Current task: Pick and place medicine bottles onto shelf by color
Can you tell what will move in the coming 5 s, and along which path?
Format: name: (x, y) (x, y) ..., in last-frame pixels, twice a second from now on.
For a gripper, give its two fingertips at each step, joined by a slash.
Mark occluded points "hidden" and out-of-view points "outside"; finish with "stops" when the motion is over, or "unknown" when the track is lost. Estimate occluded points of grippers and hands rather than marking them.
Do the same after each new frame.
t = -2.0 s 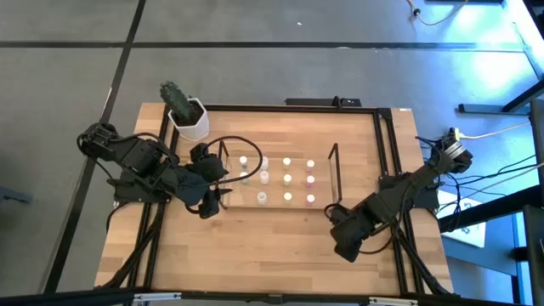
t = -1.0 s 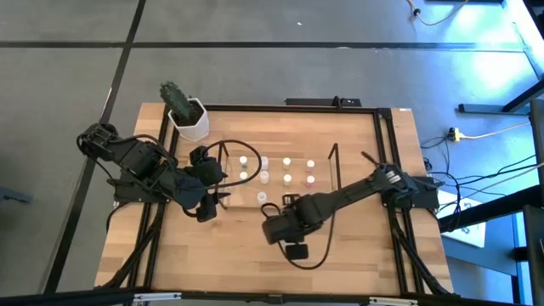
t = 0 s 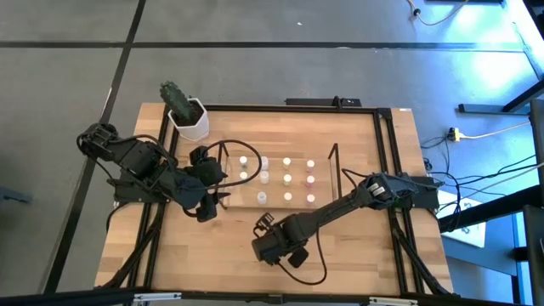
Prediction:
robot's left gripper: (227, 178)/(230, 194) (227, 178)/(230, 194) (227, 178)/(230, 194) (227, 178)/(230, 194) (227, 178)/(230, 194) (227, 178)/(230, 194) (226, 179)/(230, 195) (227, 193)/(231, 209) (245, 230)/(248, 247) (248, 243)/(253, 259) (260, 245)/(265, 261)
robot's right gripper: (278, 244)/(273, 238) (277, 240)/(272, 235) (283, 233)/(278, 228) (285, 239)/(279, 232) (286, 240)/(277, 230) (285, 243)/(275, 232) (291, 239)/(282, 227) (302, 231)/(294, 218) (317, 216)/(310, 200) (342, 212)/(336, 195) (349, 198)/(346, 182)

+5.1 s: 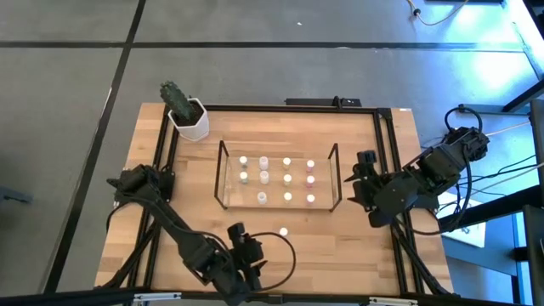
robot's left gripper: (261, 244)/(266, 259) (274, 236)/(277, 252) (278, 230)/(282, 245) (284, 236)/(287, 251) (282, 231)/(286, 245) (282, 223)/(288, 242) (281, 220)/(287, 237) (281, 223)/(287, 241) (282, 224)/(287, 241) (283, 226)/(286, 236) (283, 228)/(285, 234)

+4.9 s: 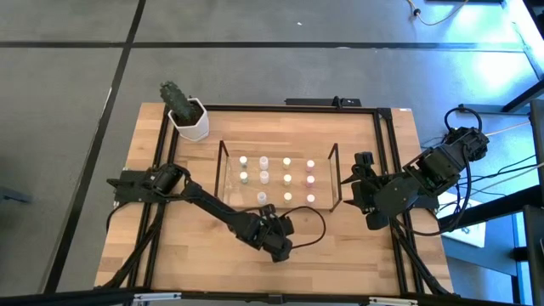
robot's left gripper: (283, 227)/(285, 233) (281, 231)/(282, 237) (253, 212)/(257, 216) (243, 206)/(248, 210) (241, 202)/(245, 206) (240, 198)/(245, 201) (239, 196)/(244, 199) (241, 194)/(245, 196) (245, 193)/(248, 198) (248, 203)/(252, 206) (243, 203)/(248, 206)
robot's right gripper: (344, 202)/(341, 185) (344, 202)/(341, 185) (344, 202)/(340, 185) (343, 202)/(340, 185) (343, 202)/(339, 185) (342, 202)/(336, 186) (331, 183)/(332, 166) stops

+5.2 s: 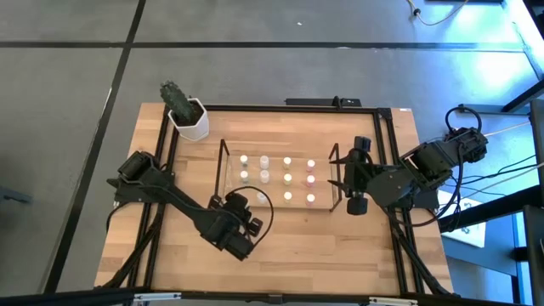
robot's left gripper: (243, 204)/(248, 207) (242, 199)/(246, 201) (242, 198)/(246, 200) (242, 196)/(247, 199) (242, 196)/(247, 198) (241, 195)/(248, 198) (239, 194)/(248, 198) (239, 195)/(249, 199) (244, 189)/(254, 196) (231, 181)/(232, 182) (200, 168)/(200, 168)

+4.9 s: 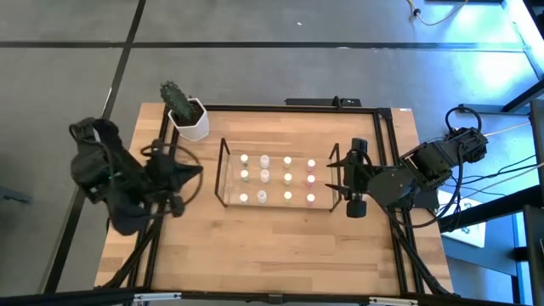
robot's left gripper: (205, 169)/(205, 169) (189, 168)/(189, 168) (189, 182)/(189, 182) (193, 177)/(193, 177) (189, 157)/(189, 157) (192, 168)/(192, 168) (198, 146)/(198, 146) (190, 137)/(190, 137) (196, 153)/(196, 153) (202, 161)/(202, 161) (211, 172)/(211, 172)
robot's right gripper: (326, 184)/(327, 167) (327, 171)/(329, 161) (351, 161)/(351, 160) (377, 154)/(377, 154) (388, 145)/(388, 145) (386, 150)/(386, 150) (389, 151)/(389, 151) (391, 155)/(391, 155) (389, 157)/(389, 157) (384, 165)/(384, 165) (370, 179)/(370, 179)

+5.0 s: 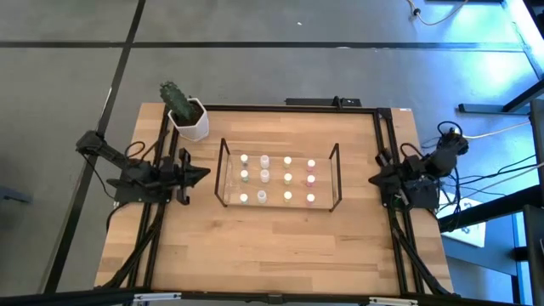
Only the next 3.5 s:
robot's right gripper: (370, 179)/(370, 179) (357, 192)/(357, 192) (353, 196)/(352, 194) stops

